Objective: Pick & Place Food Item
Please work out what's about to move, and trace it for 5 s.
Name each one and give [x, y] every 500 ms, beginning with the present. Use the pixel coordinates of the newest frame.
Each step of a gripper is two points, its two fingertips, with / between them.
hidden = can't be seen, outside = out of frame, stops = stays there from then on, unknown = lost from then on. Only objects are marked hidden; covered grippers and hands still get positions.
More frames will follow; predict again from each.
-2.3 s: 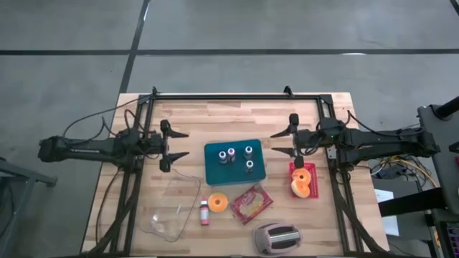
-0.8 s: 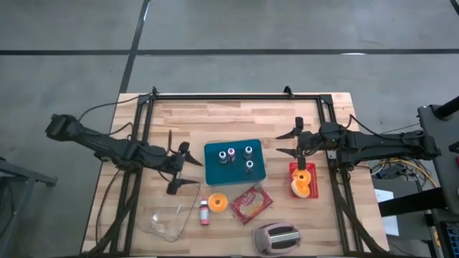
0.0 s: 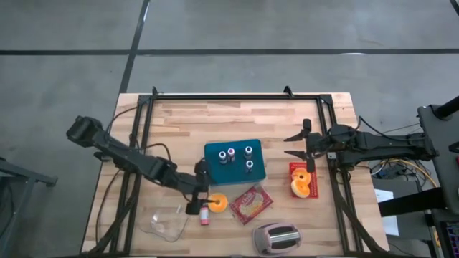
toy donut with pink icing: [217, 202] [217, 202] [217, 202] [217, 202] [217, 202] [218, 203] [219, 203] [220, 203] [221, 202] [223, 195] [233, 191]
robot's left gripper: [217, 184]/[214, 201] [221, 190]/[220, 206] [224, 191]/[225, 207] [223, 197]/[225, 213] [220, 201]/[222, 217] [218, 202]/[220, 217] [218, 201]/[220, 214] [220, 206]/[220, 207] [224, 208]/[224, 209] [224, 199]/[224, 199] [234, 195]/[234, 195]

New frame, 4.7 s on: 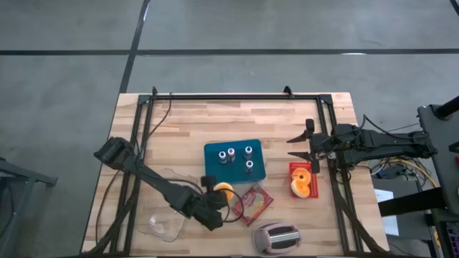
toy donut with pink icing: [223, 192] [238, 191] [235, 178] [246, 172] [255, 166] [261, 158] [263, 155] [263, 154] [264, 157] [264, 159] [271, 154]
robot's left gripper: [225, 196]/[225, 196] [238, 194]/[238, 194] [233, 186]/[233, 186] [242, 178]/[242, 178] [255, 169]/[255, 169] [258, 164]/[258, 164] [259, 161]/[259, 161] [260, 160]/[260, 160] [261, 159]/[260, 160] [257, 155]/[253, 160] [249, 140]/[246, 145]
robot's right gripper: [288, 153]/[287, 143] [281, 158]/[280, 148] [280, 170]/[276, 160] [277, 164]/[273, 154] [275, 162]/[271, 153] [272, 158]/[268, 148] [267, 157]/[264, 147] [265, 155]/[263, 151] [265, 157]/[265, 157] [265, 158]/[265, 158] [272, 152]/[272, 152]

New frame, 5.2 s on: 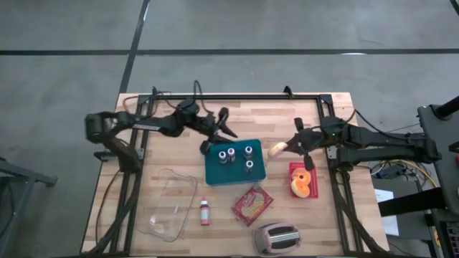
toy donut with pink icing: [277, 150] [287, 152] [297, 154] [304, 163] [305, 170] stops
robot's left gripper: [239, 137]/[236, 143] [213, 141]/[211, 146] [211, 142]/[210, 147] [211, 142]/[210, 147] [211, 142]/[210, 147] [211, 142]/[210, 147] [211, 142]/[210, 147] [211, 142]/[210, 147] [211, 142]/[210, 147] [211, 142]/[210, 147] [205, 153]/[204, 159]
robot's right gripper: [279, 149]/[279, 149] [287, 152]/[287, 152] [298, 151]/[298, 151] [305, 162]/[305, 162] [308, 169]/[308, 169] [306, 171]/[307, 171] [304, 174]/[306, 169] [302, 173]/[306, 165] [299, 168]/[303, 160] [284, 148]/[287, 138] [264, 146]/[265, 134]

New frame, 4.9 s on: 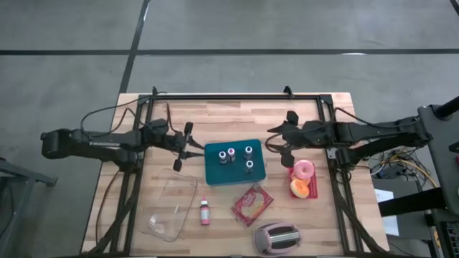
clear plastic container: [169, 205] [169, 205] [169, 205] [169, 205] [168, 205] [162, 203] [159, 201] [158, 200] [161, 200] [168, 201] [171, 202]
robot's left gripper: [207, 149]/[205, 155] [204, 174]/[201, 179] [205, 187]/[200, 192] [207, 200]/[197, 206] [210, 208]/[199, 213] [208, 207]/[197, 212] [209, 208]/[198, 212] [209, 207]/[200, 211] [208, 207]/[203, 209] [218, 196]/[213, 199] [220, 195]/[216, 197]
robot's right gripper: [266, 144]/[268, 132] [263, 151]/[264, 138] [266, 160]/[265, 147] [268, 164]/[269, 150] stops

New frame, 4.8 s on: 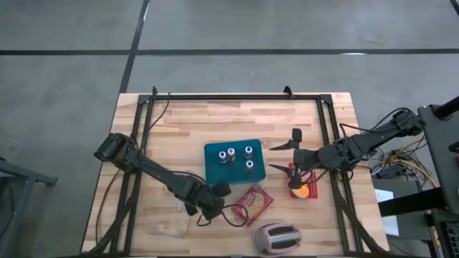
small pink bottle: hidden [222, 193] [229, 160] [238, 135] [242, 126] [243, 125] [244, 126] [244, 127] [244, 126] [247, 128] [247, 127]
robot's left gripper: [219, 197]/[215, 199] [225, 189]/[221, 193] [229, 155]/[227, 159] [238, 130]/[237, 135] [241, 122]/[240, 127] [243, 121]/[242, 125] [243, 120]/[242, 125] [243, 123]/[242, 127] [243, 122]/[242, 126] [245, 124]/[245, 128] [246, 123]/[246, 127]
robot's right gripper: [269, 164]/[270, 151] [269, 164]/[270, 151] [264, 166]/[265, 152] [261, 150]/[263, 138] [259, 139]/[261, 127] [254, 140]/[255, 127] [251, 135]/[252, 123] [254, 132]/[256, 119] [251, 137]/[252, 123] stops

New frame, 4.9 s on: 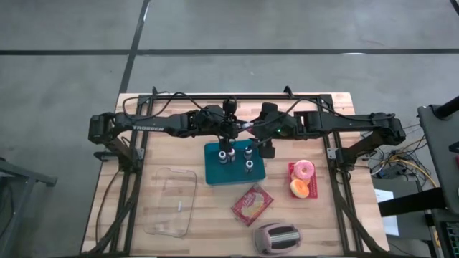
small pink bottle: [247, 127] [247, 127] [247, 126] [244, 127] [241, 127] [239, 127] [238, 129] [239, 133] stops
robot's left gripper: [246, 123]/[246, 127] [247, 123]/[246, 127] [247, 122]/[247, 127] [245, 122]/[245, 129] [232, 125]/[231, 133] [206, 121]/[208, 130] [211, 129]/[211, 138] [218, 127]/[218, 136] [226, 130]/[224, 139] [230, 128]/[227, 144] [232, 126]/[229, 142]
robot's right gripper: [250, 138]/[251, 123] [251, 135]/[252, 123] [251, 132]/[252, 125] [250, 132]/[251, 126] [248, 132]/[249, 126] [242, 131]/[243, 124] [250, 141]/[250, 134] stops

